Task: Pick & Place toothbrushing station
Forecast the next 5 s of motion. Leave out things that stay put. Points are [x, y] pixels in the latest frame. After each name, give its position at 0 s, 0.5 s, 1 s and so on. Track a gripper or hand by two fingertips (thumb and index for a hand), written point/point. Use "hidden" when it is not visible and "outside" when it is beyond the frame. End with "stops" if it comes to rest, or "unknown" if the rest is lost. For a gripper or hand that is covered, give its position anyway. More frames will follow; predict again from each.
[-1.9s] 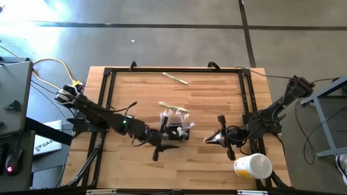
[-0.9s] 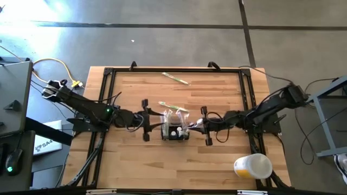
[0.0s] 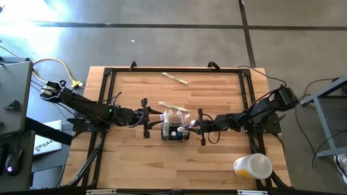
robot's left gripper: [163, 114]/[164, 121] [163, 114]/[164, 121] [163, 114]/[164, 121] [163, 114]/[164, 121] [163, 114]/[164, 121] [161, 111]/[162, 118] [158, 108]/[158, 115] [158, 72]/[159, 79] [167, 65]/[168, 69] [168, 70]/[167, 74] [167, 72]/[167, 76]
robot's right gripper: [184, 129]/[184, 128] [184, 128]/[184, 127] [184, 130]/[184, 128] [186, 137]/[184, 129] [195, 140]/[192, 131] [198, 128]/[198, 119] [198, 129]/[198, 120] [198, 129]/[198, 120] [199, 130]/[198, 121] stops

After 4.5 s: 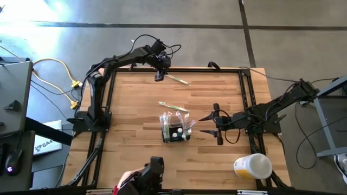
wrapped green toothbrush: [176, 79] [176, 79] [176, 79] [177, 79] [177, 78] [178, 77] [178, 72] [179, 66] [181, 78] [185, 104] [179, 142]
human hand: [136, 178]/[144, 168] [138, 177]/[147, 166] [140, 175]/[150, 164] [140, 175]/[150, 164] [139, 176]/[148, 166] [137, 177]/[146, 168] [137, 183]/[143, 175] [136, 191]/[141, 184] outside outside outside
robot's left gripper: [168, 70]/[167, 74] [167, 72]/[167, 76] [169, 69]/[169, 74] [168, 71]/[169, 76] [165, 75]/[165, 80] [165, 78]/[165, 79] [162, 80]/[162, 81] [163, 68]/[164, 68] [168, 68]/[168, 69] [172, 92]/[172, 92] [164, 131]/[164, 131]
robot's right gripper: [199, 130]/[199, 121] [200, 132]/[199, 123] [200, 133]/[199, 124] [200, 133]/[199, 124] [200, 133]/[199, 124] [200, 133]/[199, 124] [200, 133]/[199, 124] [202, 140]/[200, 131] [206, 158]/[202, 150] [199, 148]/[196, 140] [200, 148]/[198, 139]

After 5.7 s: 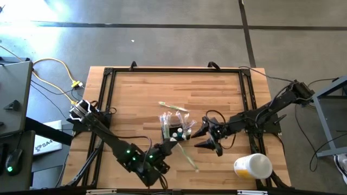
wrapped green toothbrush: [187, 156] [194, 151] [194, 147] [195, 145] [191, 136] [193, 138] [209, 139] [222, 122] [226, 113] [230, 111] [221, 119]
robot's left gripper: [177, 141]/[177, 141] [184, 136]/[184, 137] [186, 134]/[186, 134] [187, 132]/[187, 132] [188, 133]/[187, 133] [189, 137]/[185, 138] [179, 131]/[176, 138] [173, 123]/[170, 132] [170, 121]/[168, 130] [160, 115]/[159, 125] [152, 115]/[150, 124]
robot's right gripper: [194, 146]/[191, 138] [192, 150]/[189, 142] [190, 145]/[187, 137] [189, 145]/[187, 139] [187, 140]/[187, 139] [188, 141]/[188, 140] [202, 141]/[202, 141] [216, 122]/[216, 121] [221, 121]/[220, 120] [224, 115]/[224, 114] [215, 123]/[215, 123]

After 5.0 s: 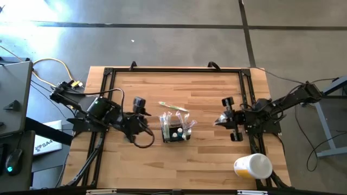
wrapped green toothbrush: [221, 119] [212, 128] [201, 132] [188, 129] [183, 127] [183, 127] [183, 127] [184, 128] [184, 128] [185, 128] [187, 128]
robot's left gripper: [152, 115]/[150, 124] [146, 110]/[144, 119] [151, 114]/[150, 123] [152, 117]/[151, 126] [154, 119]/[153, 128] [158, 120]/[157, 129] [168, 123]/[167, 132] stops
robot's right gripper: [215, 123]/[215, 123] [206, 132]/[206, 131] [198, 137]/[197, 136] [186, 134]/[185, 133] [181, 132]/[181, 132] [180, 132]/[180, 132] [179, 132]/[178, 130] [181, 136]/[179, 129] [183, 136]/[181, 129] [186, 136]/[185, 128] [190, 133]/[189, 125]

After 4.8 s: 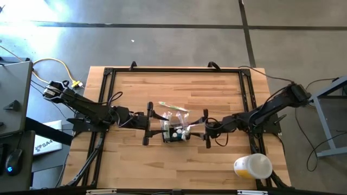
wrapped green toothbrush: [173, 107] [173, 107] [173, 107] [173, 107] [173, 107] [173, 107] [173, 107] [173, 107] [173, 107] [173, 106] [176, 99]
robot's left gripper: [169, 121]/[168, 131] [169, 120]/[168, 130] [173, 104]/[173, 114] [180, 102]/[179, 110] [166, 94]/[166, 102] [158, 91]/[157, 98] [157, 95]/[157, 101] [163, 98]/[162, 103] [164, 98]/[163, 104] [162, 100]/[162, 106] [162, 102]/[161, 103]
robot's right gripper: [189, 134]/[188, 126] [192, 133]/[192, 126] [197, 148]/[195, 143] [194, 154]/[193, 152] [192, 148]/[191, 147] [190, 145]/[190, 143] [188, 139]/[188, 137] stops

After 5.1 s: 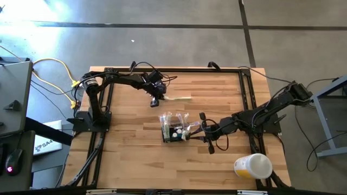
wrapped green toothbrush: [176, 98] [174, 97] [170, 94] [167, 88] [164, 101] [166, 121] [168, 133] [171, 144] [168, 136] [165, 139] [169, 137]
robot's left gripper: [161, 103]/[161, 103] [160, 102]/[160, 102] [156, 99]/[156, 99] [150, 91]/[150, 91] [146, 96]/[146, 96] [150, 116]/[150, 116] [149, 121]/[149, 121] [158, 129]/[157, 129] [163, 125]/[163, 125] [151, 128]/[151, 128] [158, 125]/[158, 125]

